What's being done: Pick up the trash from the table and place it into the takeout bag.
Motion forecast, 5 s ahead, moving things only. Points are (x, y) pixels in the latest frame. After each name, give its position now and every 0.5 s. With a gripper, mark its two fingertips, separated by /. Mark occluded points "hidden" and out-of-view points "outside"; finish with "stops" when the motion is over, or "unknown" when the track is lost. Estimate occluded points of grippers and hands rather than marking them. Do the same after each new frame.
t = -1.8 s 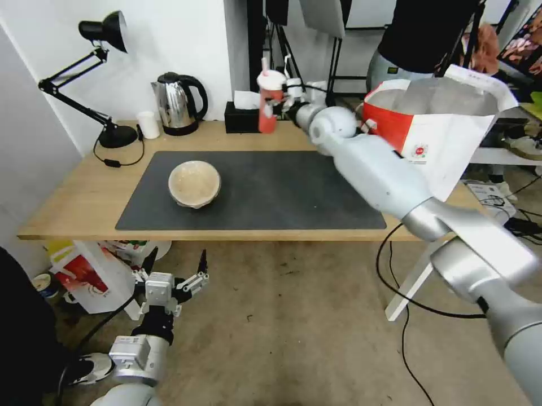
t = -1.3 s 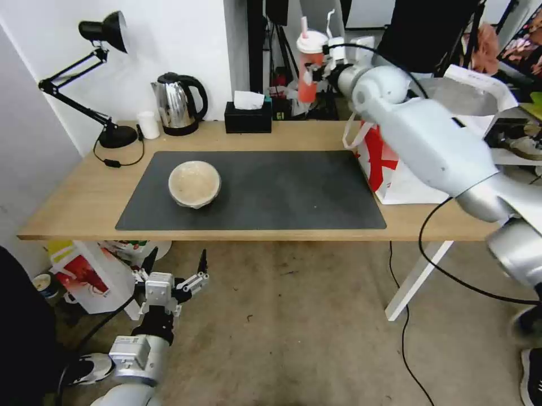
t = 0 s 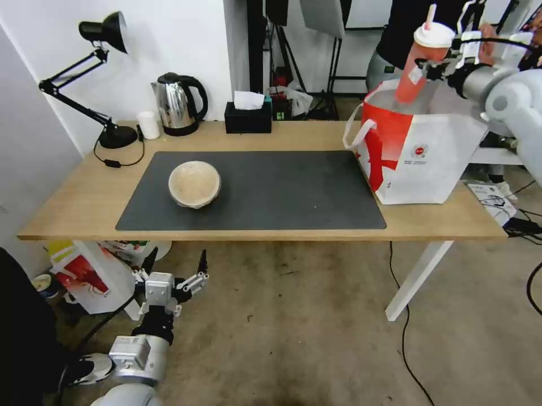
red drink cup with white lid and straw: (423, 60) (429, 78) (433, 92) (425, 104) (415, 113) hidden hidden hidden hidden hidden hidden
robot's right gripper: (421, 60)/(418, 60) (433, 75)/(431, 75) (430, 92)/(428, 92) (432, 96)/(418, 97) (438, 95)/(406, 98) (443, 94)/(407, 98) (448, 60)/(411, 60) (468, 36)/(422, 35) (444, 86)/(394, 88) (412, 148)/(362, 151) (387, 191)/(338, 201)

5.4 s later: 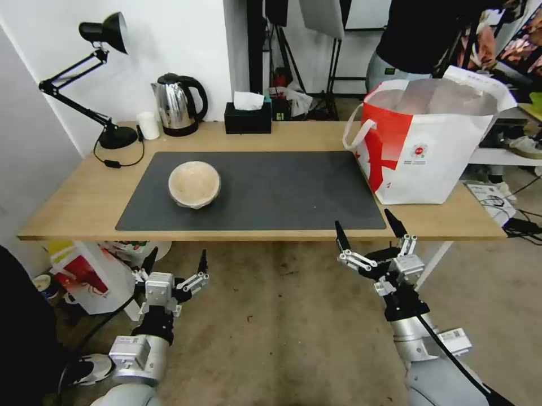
robot's right gripper: (384, 210)/(337, 221) (385, 216)/(339, 229) (386, 214)/(342, 227) (407, 232)/(360, 236) (423, 244)/(373, 243) (421, 252)/(371, 250) (412, 256)/(363, 255) stops

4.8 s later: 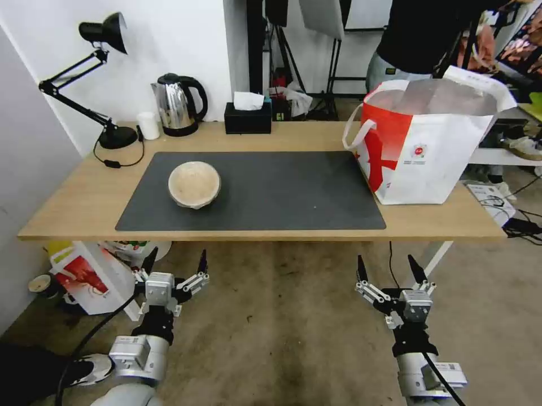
robot's left gripper: (158, 250)/(204, 252) (149, 264)/(195, 250) (153, 272)/(196, 254) (175, 257)/(209, 235) (171, 222)/(198, 200) (158, 210)/(179, 184) (157, 200)/(173, 171) (144, 209)/(166, 181) (158, 199)/(177, 170) (164, 199)/(181, 170) (158, 198)/(176, 168)

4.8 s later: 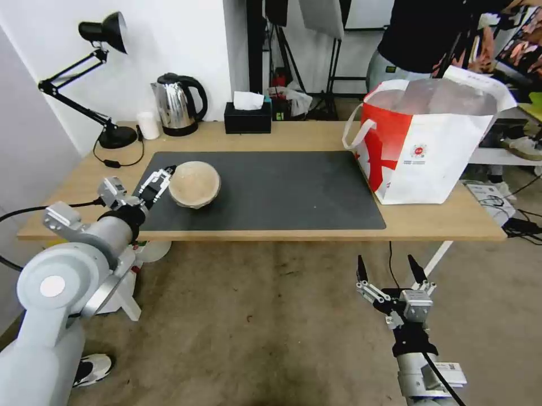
beige takeout bowl: (194, 184) (194, 184) (194, 184) (194, 184) (194, 184) (194, 184) (194, 184) (194, 184) (197, 181) (201, 176) (204, 171)
robot's left gripper: (160, 199)/(179, 170) (156, 195)/(175, 166) (150, 197)/(170, 170) (161, 200)/(180, 174) (167, 202)/(186, 176) (172, 202)/(191, 176) (175, 203)/(194, 178) (180, 204)/(197, 180) (187, 194)/(194, 185) (190, 188)/(190, 188) (188, 186)/(188, 185)

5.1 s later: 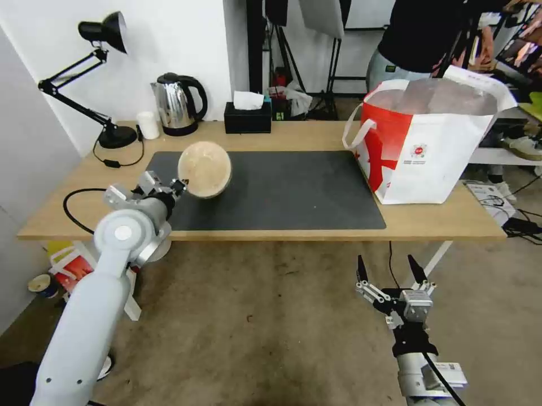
beige takeout bowl: (205, 170) (215, 145) (228, 123) (246, 106) (269, 88) (310, 69) (340, 55) (366, 47) (386, 62) (399, 70) (394, 65)
robot's left gripper: (188, 183)/(188, 183) (195, 152)/(195, 152) (205, 143)/(205, 143) (222, 127)/(222, 126) (249, 104)/(250, 104) (288, 85)/(288, 85) (316, 59)/(316, 59) (342, 58)/(342, 58) (361, 74)/(361, 74) (370, 78)/(371, 78) (364, 72)/(364, 72)

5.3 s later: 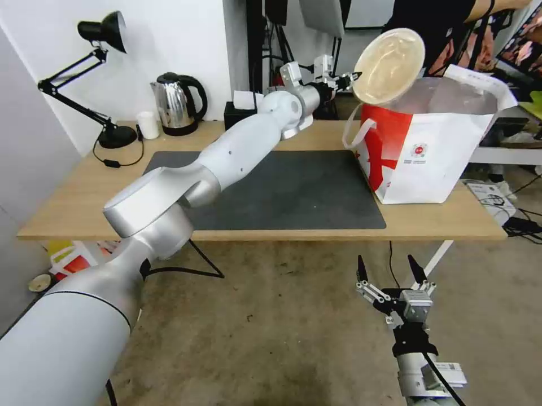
beige takeout bowl: (389, 67) (383, 74) (383, 92) (382, 107) (380, 109) (382, 101) (392, 64) (393, 56) (388, 68) (386, 71) (382, 93)
robot's left gripper: (360, 75)/(360, 75) (355, 83)/(355, 83) (355, 103)/(355, 103) (355, 116)/(355, 116) (353, 112)/(353, 112) (355, 97)/(355, 97) (365, 60)/(365, 59) (362, 68)/(362, 68) (360, 80)/(360, 80) (357, 73)/(357, 73) (354, 99)/(354, 99)

